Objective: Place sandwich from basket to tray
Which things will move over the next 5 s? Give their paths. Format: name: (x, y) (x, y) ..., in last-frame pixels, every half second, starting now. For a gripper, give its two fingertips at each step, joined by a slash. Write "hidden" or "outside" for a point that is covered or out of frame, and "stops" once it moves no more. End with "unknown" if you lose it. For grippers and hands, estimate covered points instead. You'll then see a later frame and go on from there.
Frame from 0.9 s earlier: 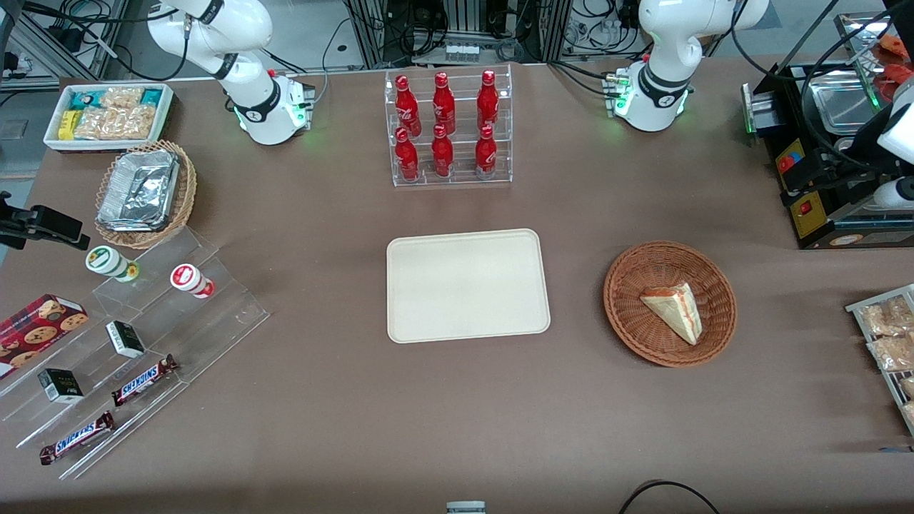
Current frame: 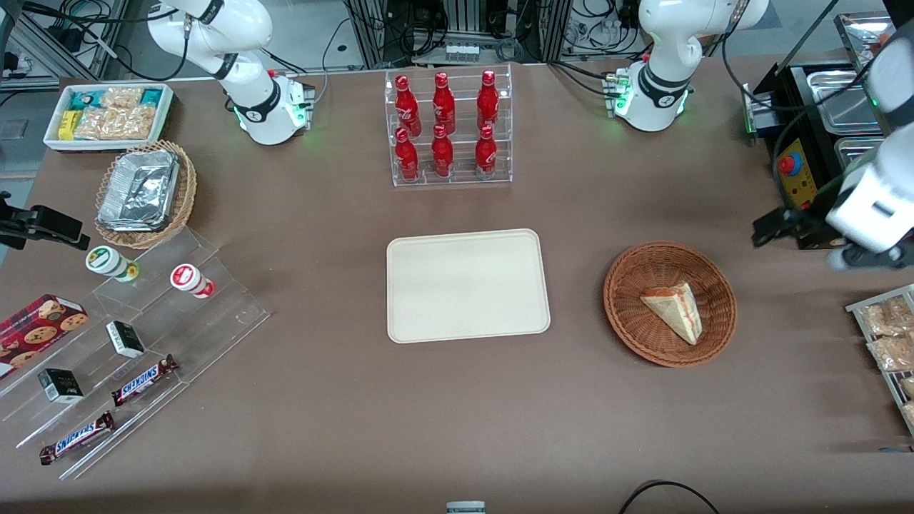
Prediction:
triangular sandwich: (676, 310) (676, 310) (676, 310) (676, 310) (663, 308) (605, 302) (548, 295) (489, 288) (463, 289) stops
gripper: (755, 244)/(810, 240) (713, 291)/(751, 272) (684, 301)/(711, 278) (668, 309)/(693, 287) (668, 308)/(680, 298) (654, 297)/(660, 293) (571, 282)/(578, 280) (480, 268)/(487, 267) (453, 274)/(460, 273) (447, 273)/(462, 273) (437, 269)/(477, 267)

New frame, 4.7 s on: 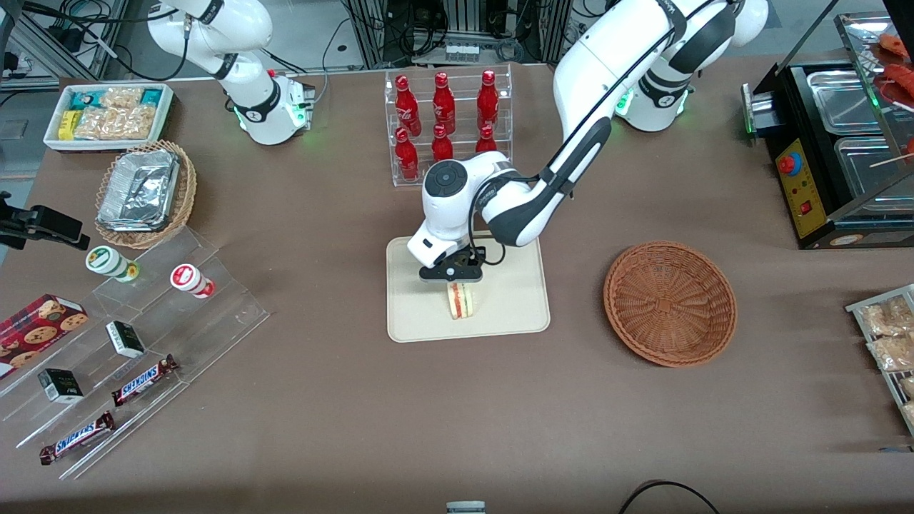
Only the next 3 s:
gripper: (443, 273)/(465, 273) (438, 263)/(479, 259) (536, 275)/(584, 260) (651, 244)/(707, 233) (705, 211)/(762, 207) (729, 191)/(784, 189) (749, 214)/(808, 213)

